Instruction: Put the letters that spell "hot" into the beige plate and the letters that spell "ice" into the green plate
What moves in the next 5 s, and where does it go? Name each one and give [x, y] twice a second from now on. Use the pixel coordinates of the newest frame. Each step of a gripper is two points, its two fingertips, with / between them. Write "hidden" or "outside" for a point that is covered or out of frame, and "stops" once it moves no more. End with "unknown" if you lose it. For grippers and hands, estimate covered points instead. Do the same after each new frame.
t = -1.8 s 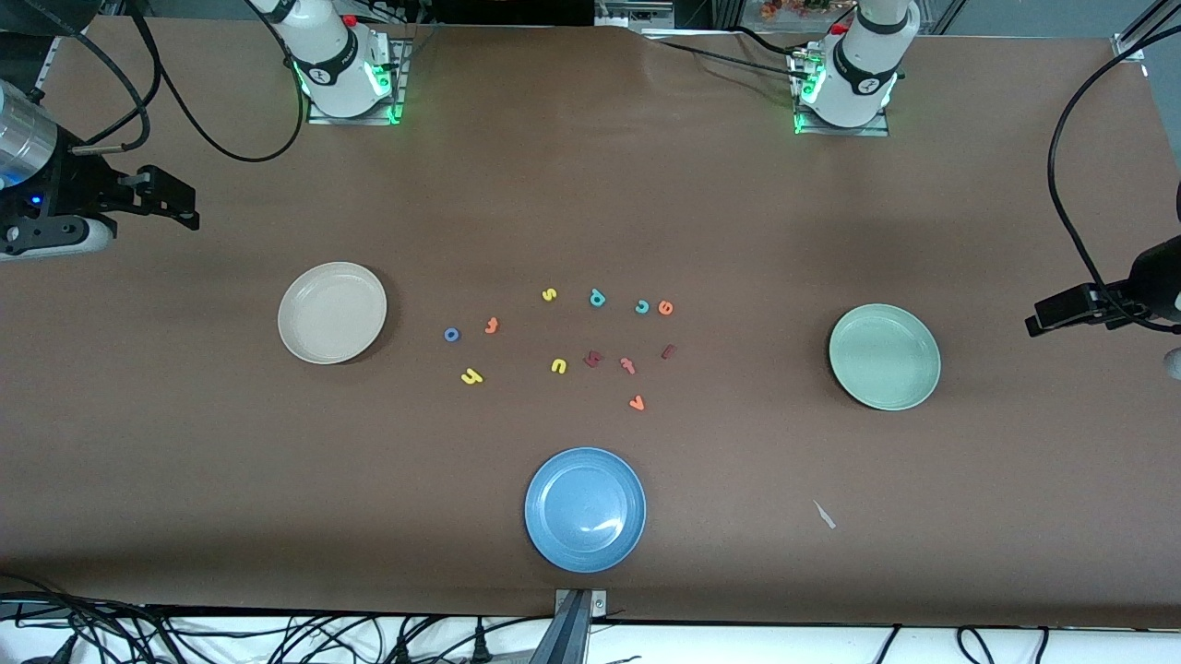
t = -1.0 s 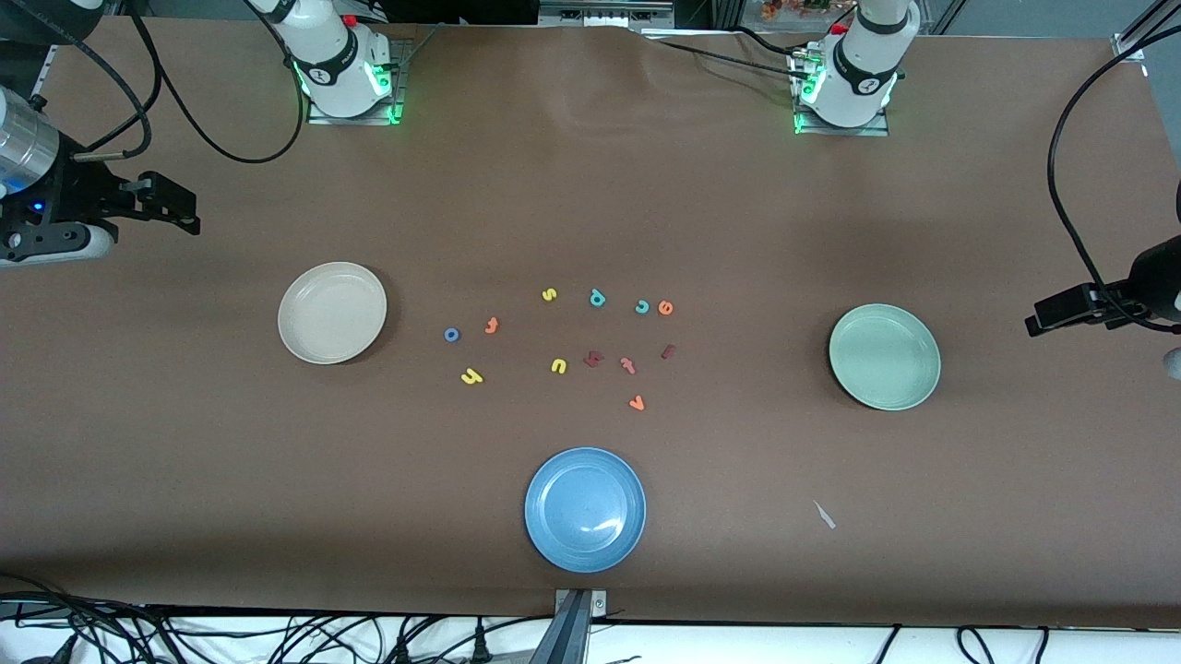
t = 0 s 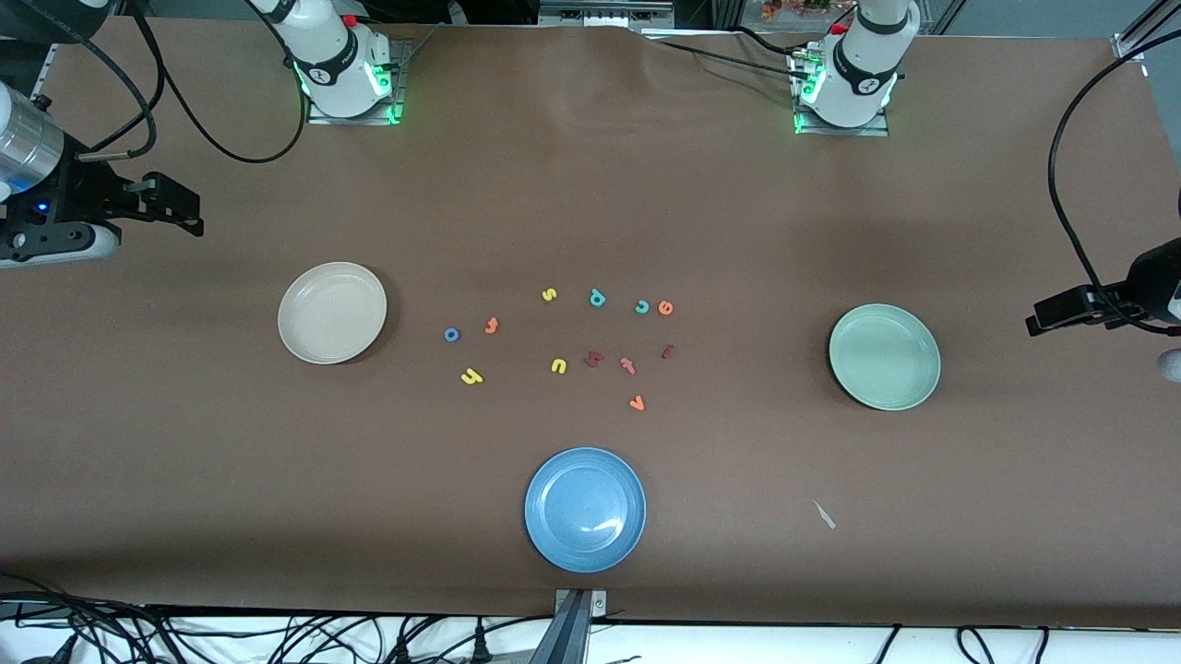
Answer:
robot's left gripper: [1031, 327]/[1101, 321] [1030, 324]/[1102, 318] [1030, 323]/[1102, 317] [1030, 323]/[1102, 317] [954, 322]/[1025, 314] [809, 346]/[870, 328] [726, 347]/[777, 328] [674, 320]/[720, 305] [670, 315]/[705, 304] [662, 314]/[695, 304] [654, 312]/[687, 301]

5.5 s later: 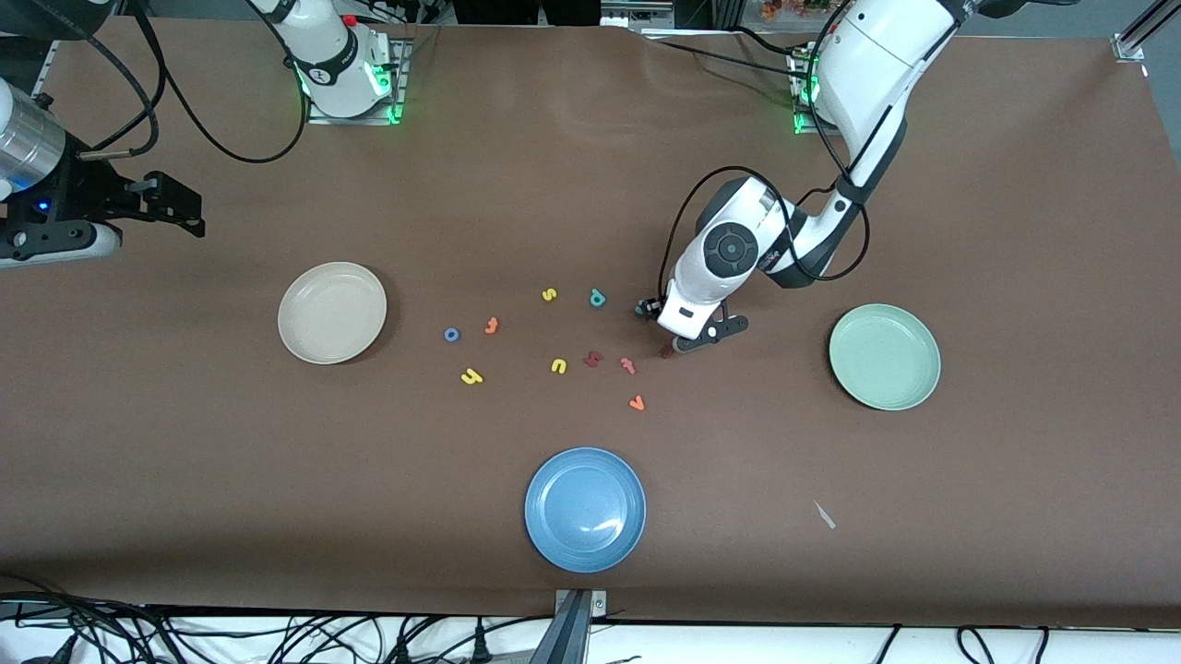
robot's left gripper: [655, 315]/[686, 304] [656, 314]/[685, 304] [659, 311]/[674, 306] [661, 312]/[673, 307] [722, 331]/[735, 326] [859, 359]/[874, 354] [876, 348]/[889, 346] [865, 357]/[901, 351] [813, 367]/[863, 351] [723, 342]/[768, 319] [647, 323]/[684, 300]
robot's right gripper: [124, 239]/[199, 231] [122, 244]/[197, 235] [119, 246]/[195, 237] [109, 246]/[185, 239] [134, 256]/[205, 247] [240, 289]/[304, 277] [310, 324]/[370, 313] [376, 343]/[430, 334] [397, 353]/[445, 342] [424, 352]/[471, 342] [423, 347]/[468, 339]

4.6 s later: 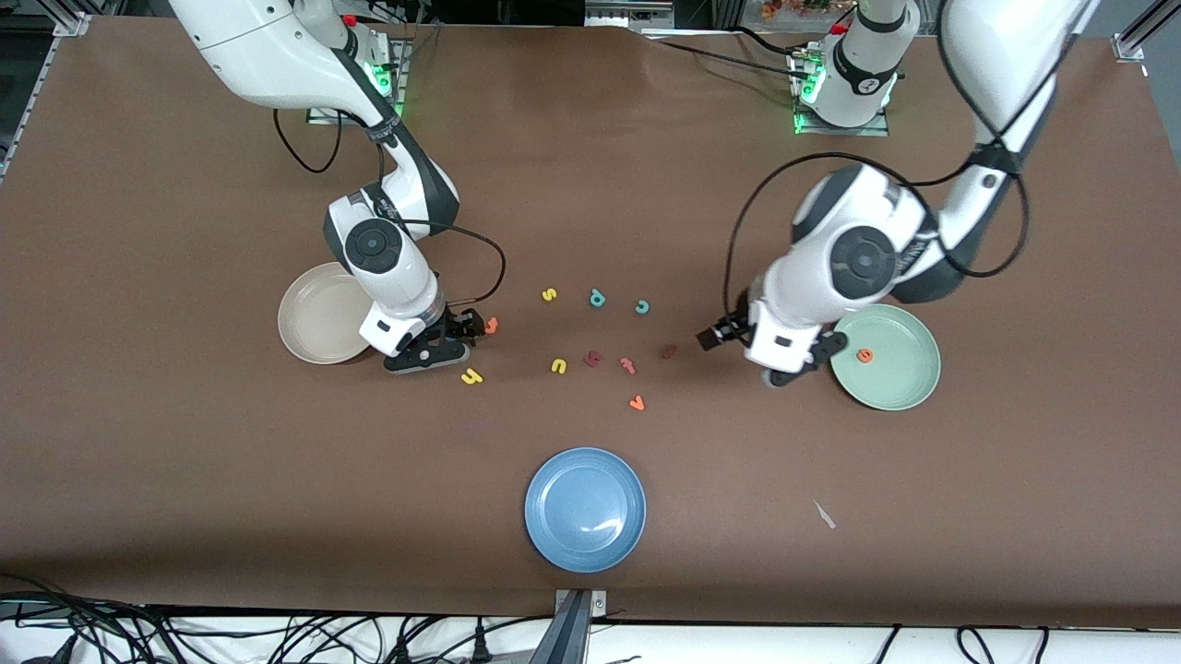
teal letter c: [642, 306] hidden hidden hidden hidden hidden hidden hidden hidden hidden [882, 336]
robot's left gripper: [708, 339]/[752, 315] [645, 321]/[682, 299] [640, 329]/[673, 304] [628, 316]/[657, 293] [633, 316]/[655, 298] [637, 311]/[647, 303] [640, 334]/[649, 327] [702, 383]/[713, 375] [860, 378]/[873, 371] [892, 347]/[905, 344] [879, 334]/[902, 330]
robot's right gripper: [423, 352]/[470, 343] [423, 346]/[468, 338] [430, 341]/[464, 335] [440, 341]/[455, 339] [408, 345]/[422, 341] [317, 330]/[332, 325] [303, 310]/[338, 297] [346, 324]/[384, 312] [422, 358]/[460, 346] [462, 380]/[497, 365] [462, 386]/[496, 369]

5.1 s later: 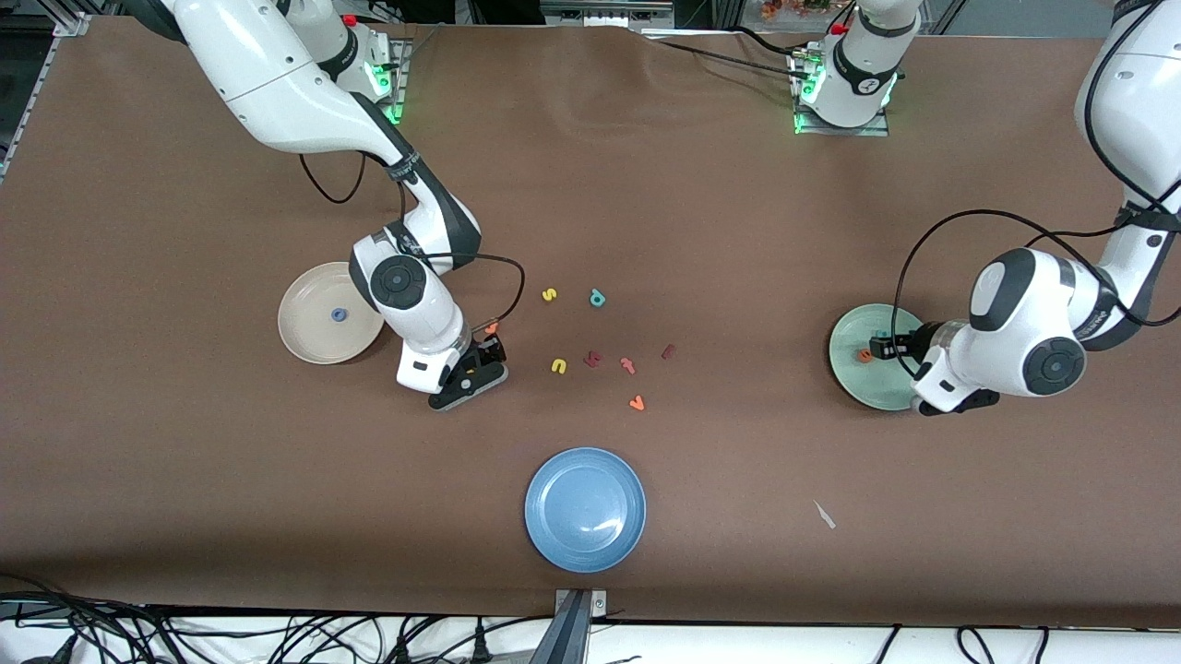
robot's left gripper: [877, 341]/[910, 335] [800, 361]/[848, 348] [696, 359]/[740, 351] [673, 373]/[706, 367] [659, 369]/[692, 363] [657, 360]/[688, 354] [659, 356]/[683, 352] [665, 355]/[675, 353] [674, 355]/[678, 355] [761, 374]/[765, 373] [873, 354]/[877, 354]
robot's right gripper: [459, 390]/[493, 373] [464, 393]/[497, 376] [458, 392]/[487, 377] [458, 389]/[473, 381] [426, 385]/[441, 376] [337, 356]/[354, 346] [316, 311]/[340, 298] [327, 310]/[366, 293] [398, 319]/[437, 307] [442, 323]/[480, 319] [469, 319]/[505, 318]

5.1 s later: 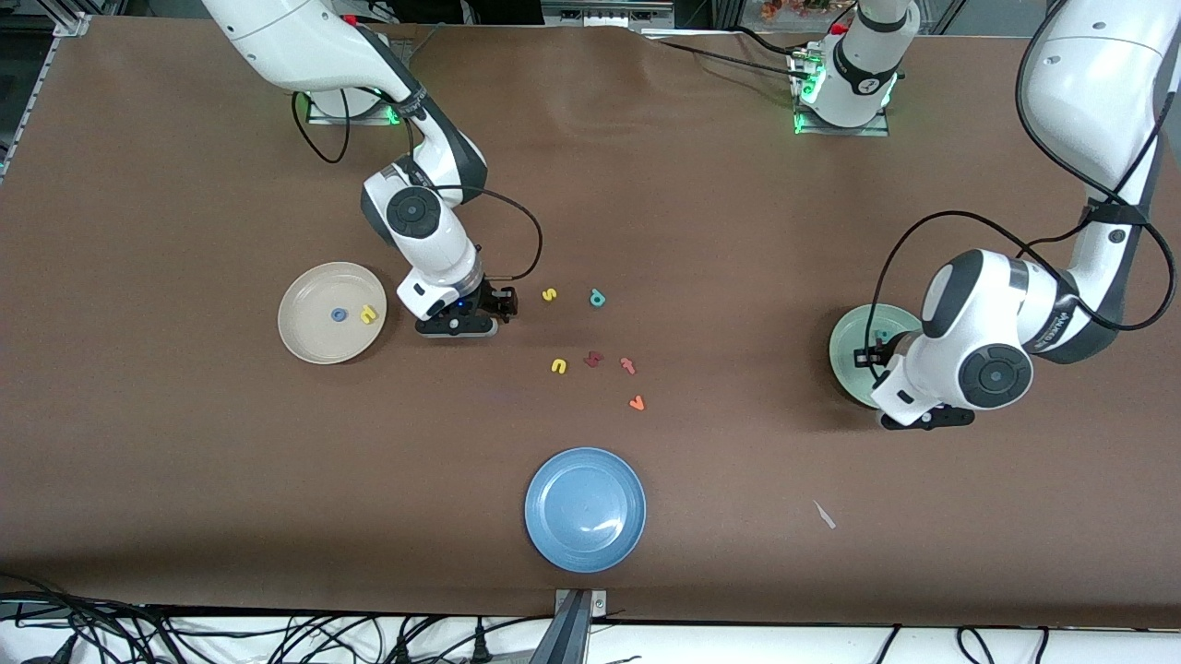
robot's left gripper: [878, 350]/[882, 350] [865, 329]/[871, 328] [888, 359]/[928, 354] [971, 344]/[1038, 330] [1006, 328]/[1080, 311] [1035, 318]/[1112, 306] [1025, 320]/[1098, 314] [1019, 312]/[1094, 306] [1020, 303]/[1097, 297] [1035, 301]/[1113, 293] [1030, 305]/[1106, 298]
robot's right gripper: [469, 321]/[505, 320] [479, 327]/[505, 327] [488, 329]/[497, 328] [437, 331]/[446, 330] [342, 304]/[352, 302] [311, 281]/[339, 274] [284, 282]/[339, 274] [210, 252]/[280, 245] [109, 215]/[186, 207] [86, 208]/[167, 200] [94, 202]/[173, 194]

